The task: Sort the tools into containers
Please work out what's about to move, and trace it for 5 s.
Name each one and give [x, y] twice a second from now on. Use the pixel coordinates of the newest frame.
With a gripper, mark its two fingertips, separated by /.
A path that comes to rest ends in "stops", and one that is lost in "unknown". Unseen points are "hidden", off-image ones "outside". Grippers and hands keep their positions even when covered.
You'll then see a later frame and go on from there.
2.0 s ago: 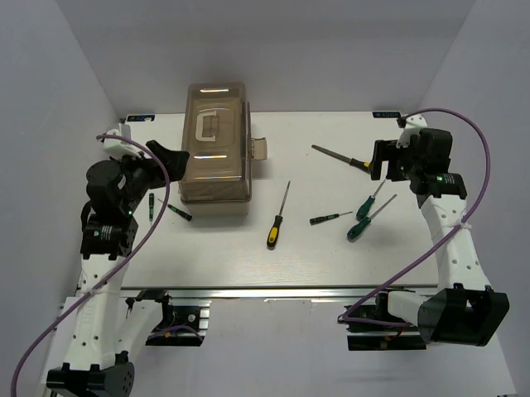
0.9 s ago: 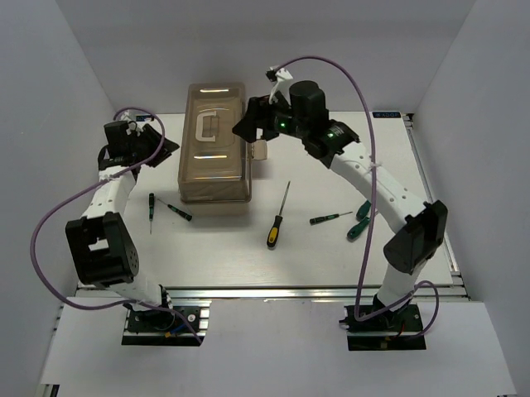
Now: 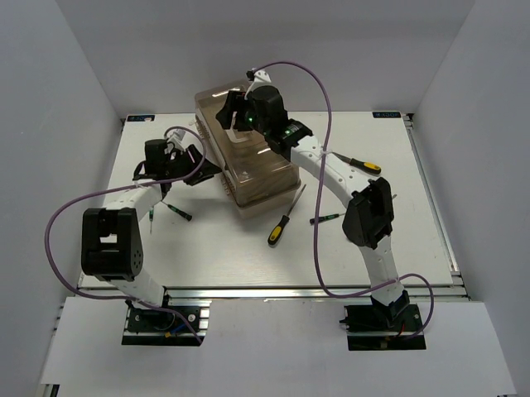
beige toolbox with translucent lid: [248, 150] [248, 150] [247, 150] [246, 150] [239, 155] [239, 155] [239, 155] [239, 155] [240, 154] [236, 148] [233, 146]
robot's left gripper: [214, 174]/[220, 169] [190, 146]/[201, 140] [190, 149]/[200, 143] [195, 142]/[203, 136] [210, 135]/[217, 128] [213, 134]/[220, 124] [215, 127]/[221, 117] [226, 127]/[230, 120] [226, 132]/[228, 130] [214, 120]/[214, 119] [208, 112]/[208, 110]
robot's right gripper: [218, 116]/[236, 115] [220, 131]/[237, 130] [217, 128]/[233, 129] [219, 129]/[229, 130] [215, 133]/[222, 135] [215, 132]/[222, 134] [216, 134]/[222, 136] [234, 118]/[247, 118] [290, 117]/[305, 118] [289, 137]/[305, 138] [274, 156]/[289, 155]

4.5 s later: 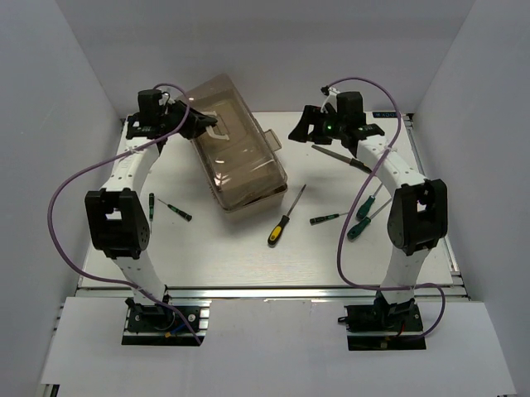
beige toolbox with translucent lid: [236, 148] [233, 146] [230, 145] [226, 143] [226, 140] [228, 140] [232, 139] [232, 140] [233, 146] [234, 152] [234, 152]
small black-green precision screwdriver: [176, 211] [176, 211] [176, 211] [176, 211] [176, 211] [176, 211] [176, 211] [175, 211] [167, 214] [159, 216] [169, 214]
robot's left gripper: [215, 121]/[216, 120] [209, 111]/[209, 110] [201, 120]/[201, 119] [196, 125]/[196, 123] [173, 134]/[174, 133] [173, 149]/[173, 147] [165, 160]/[169, 152] [166, 167]/[170, 158] [160, 176]/[165, 168] [155, 183]/[161, 175] [141, 198]/[147, 192]
robot's right gripper: [289, 137]/[305, 138] [275, 155]/[290, 154] [272, 164]/[284, 163] [275, 170]/[275, 170] [288, 164]/[288, 164] [300, 161]/[301, 161] [304, 159]/[304, 159] [304, 159]/[305, 159] [304, 159]/[305, 159] [302, 154]/[314, 156] [316, 134]/[317, 133]

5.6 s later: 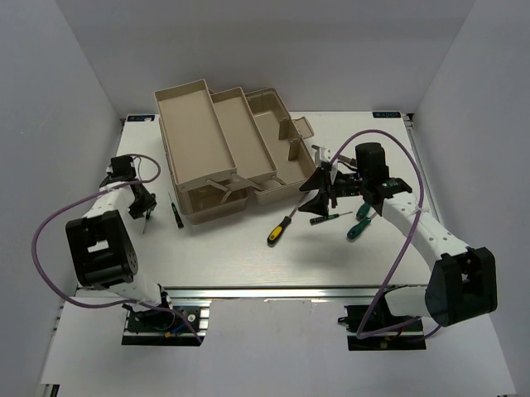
small black-green precision screwdriver: [149, 212] [149, 212] [151, 211] [154, 177] [193, 154] [203, 148] stops
small black-green precision screwdriver: [176, 213] [174, 213] [175, 213] [175, 213] [175, 213] [175, 213] [175, 213] [175, 213] [174, 214] [165, 223] [154, 205]
robot's left gripper: [143, 214]/[150, 209] [142, 209]/[150, 205] [148, 209]/[149, 208] [146, 175]/[147, 175] [189, 130]/[192, 128] [160, 118]/[161, 118] [152, 227]/[164, 212] [165, 228]/[177, 214] [164, 220]/[175, 212] [158, 228]/[165, 224] [164, 225]/[165, 224]
robot's right gripper: [297, 207]/[299, 189] [299, 212]/[300, 193] [298, 208]/[299, 190] [294, 197]/[294, 197] [277, 217]/[276, 207] [248, 236]/[246, 220] [253, 233]/[255, 214] [284, 212]/[290, 194] [286, 211]/[293, 194] [285, 210]/[293, 194] [290, 205]/[297, 189]

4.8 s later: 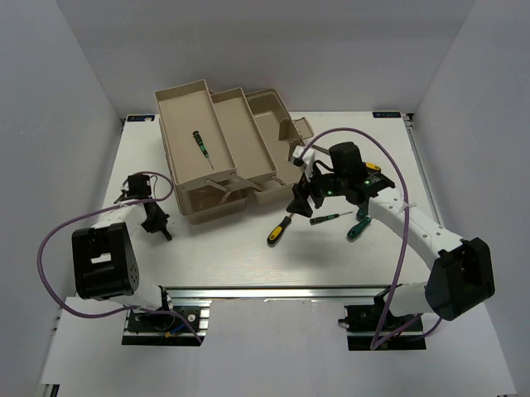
small black-green precision screwdriver: [202, 148] [202, 148] [201, 149] [200, 150] [200, 149] [200, 149] [200, 149] [200, 149] [194, 152] [186, 156] [184, 157]
small black-green precision screwdriver: [161, 227] [147, 184] [182, 163] [213, 145] stops
small black-green precision screwdriver: [329, 218] [329, 218] [329, 218] [329, 218] [326, 215] [323, 200] [240, 146] [203, 141] [210, 151] stops
robot's left gripper: [162, 228]/[163, 227] [145, 181]/[146, 180] [186, 130]/[187, 129] [186, 136]/[199, 129] [185, 165]/[199, 157] [210, 173]/[221, 169] [192, 187]/[206, 184] [193, 194]/[207, 192] [252, 196]/[260, 199] [281, 220]/[296, 226] [281, 221]/[292, 227]
robot's right gripper: [286, 209]/[294, 192] [303, 190]/[303, 190] [311, 202]/[321, 185] [327, 231]/[323, 211] [322, 218]/[321, 215] [321, 210]/[321, 209] [217, 116]/[218, 115] [196, 134]/[205, 133] [318, 96]/[318, 96] [360, 195]/[380, 192] [358, 193]/[377, 189]

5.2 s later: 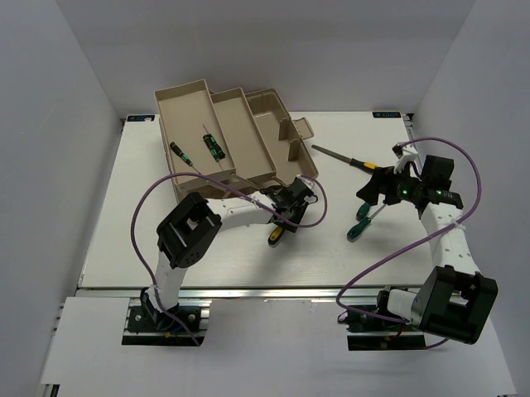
thin file with yellow-black handle: [289, 218] [297, 222] [308, 173] [263, 118] [250, 137] [248, 144] stops
flat file with yellow-black handle: [348, 160] [348, 160] [348, 160] [348, 160] [348, 160] [348, 160] [347, 162] [353, 157] [281, 122] [256, 142] [253, 146]
robot's left gripper: [282, 221]/[292, 226] [291, 226]/[295, 229] [304, 178]/[309, 179] [263, 121]/[268, 119] [241, 142]/[256, 139] [241, 114]/[262, 110] [221, 132]/[243, 128] [220, 153]/[239, 147] [222, 156]/[241, 151] [216, 160]/[234, 154] [259, 163]/[259, 163]
robot's right gripper: [358, 193]/[377, 189] [357, 195]/[375, 191] [363, 190]/[373, 188] [367, 183]/[376, 181] [366, 173]/[386, 168] [355, 159]/[366, 144] [352, 171]/[355, 165] [356, 166]/[358, 165] [293, 126]/[297, 125] [238, 140]/[253, 140] [326, 118]/[327, 118]

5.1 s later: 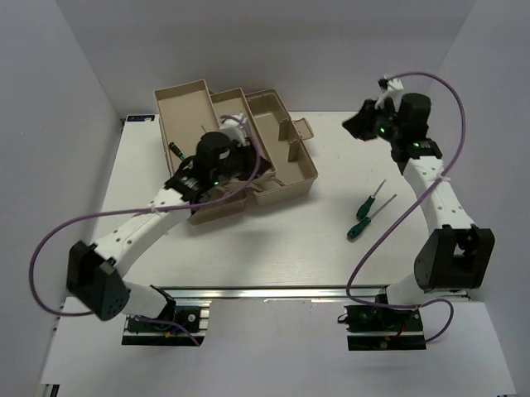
shorter green-handled screwdriver: [369, 202] [369, 202] [369, 201] [367, 200] [343, 165] [271, 139] hidden hidden hidden hidden hidden
longer green-handled screwdriver: [369, 220] [369, 220] [369, 220] [371, 221] [372, 222] [372, 222] [372, 222] [372, 222] [370, 220] [351, 191] [331, 169]
robot's left gripper: [271, 164]/[271, 164] [315, 183]/[326, 187] [295, 190]/[309, 194] [290, 189]/[304, 193] [281, 191]/[295, 195] [278, 188]/[294, 192] [285, 187]/[299, 192] [273, 186]/[288, 192] [257, 188]/[274, 193] [186, 187]/[203, 178] [172, 210]/[190, 199]
robot's right gripper: [342, 124]/[346, 123] [366, 204]/[381, 210] [363, 199]/[375, 206] [366, 199]/[370, 201] [346, 152]/[349, 153] [272, 134]/[283, 135] [340, 152]/[345, 144] [371, 233]/[364, 210] [364, 237]/[356, 223] [353, 220]/[350, 213] [288, 144]/[291, 137]

